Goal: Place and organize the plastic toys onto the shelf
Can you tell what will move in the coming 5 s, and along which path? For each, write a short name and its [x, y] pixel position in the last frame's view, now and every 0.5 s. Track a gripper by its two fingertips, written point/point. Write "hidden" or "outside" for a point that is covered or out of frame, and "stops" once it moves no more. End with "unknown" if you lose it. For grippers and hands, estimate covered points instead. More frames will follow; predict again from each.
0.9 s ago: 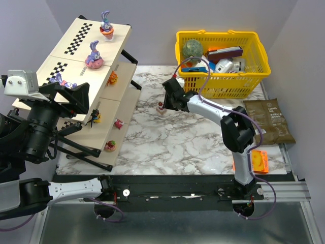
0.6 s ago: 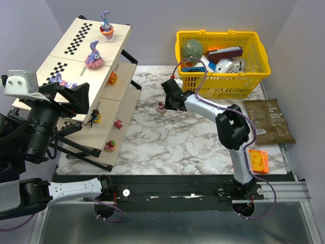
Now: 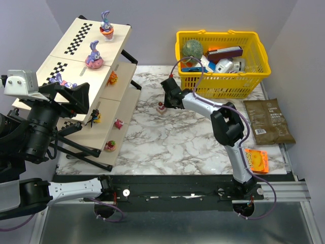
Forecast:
small pink strawberry cake toy: [161, 108] [160, 108] [159, 108] [159, 108] [158, 108] [155, 106] [146, 103] [136, 100] [133, 103] stops
robot's right gripper: [167, 105]/[168, 105] [162, 112]/[163, 112] [162, 113]/[167, 113] [153, 104]/[164, 104] [153, 106]/[160, 105] [151, 105]/[157, 104] [144, 100]/[149, 98] [132, 99]/[137, 97] [128, 100]/[132, 98] [127, 102]/[132, 100] [127, 103]/[132, 100]

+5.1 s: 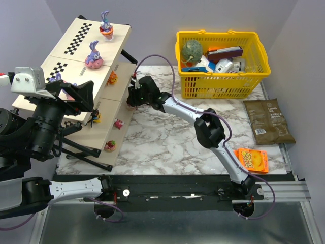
robot's right gripper: [126, 103]/[132, 100] [125, 104]/[134, 101] [135, 99]/[137, 99] [139, 98]/[139, 98] [137, 103]/[137, 103] [134, 105]/[134, 105] [133, 107]/[133, 107] [131, 106]/[131, 106] [132, 105]/[132, 105] [133, 107]/[133, 107] [137, 100]/[138, 100]

